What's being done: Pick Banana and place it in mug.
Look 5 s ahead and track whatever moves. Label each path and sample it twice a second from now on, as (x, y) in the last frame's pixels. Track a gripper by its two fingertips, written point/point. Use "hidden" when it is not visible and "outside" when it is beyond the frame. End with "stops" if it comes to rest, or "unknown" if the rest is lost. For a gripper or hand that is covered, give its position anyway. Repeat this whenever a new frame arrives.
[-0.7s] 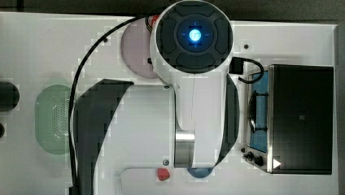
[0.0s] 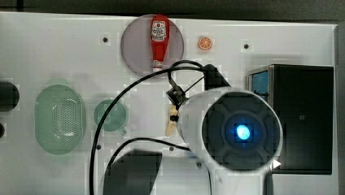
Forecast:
yellow peeled banana: (176, 119) (176, 119) hidden hidden hidden hidden (180, 118) hidden hidden (95, 121) (102, 120)
gripper: (203, 132)/(179, 102) (202, 113)/(179, 95) (196, 119)/(171, 113) (190, 116)/(168, 113) (186, 121)/(168, 119) (187, 111)/(175, 110) (190, 104)/(176, 103) (168, 98)/(152, 96) (106, 112)/(90, 108) (88, 132)/(75, 129) (106, 121)/(95, 116)

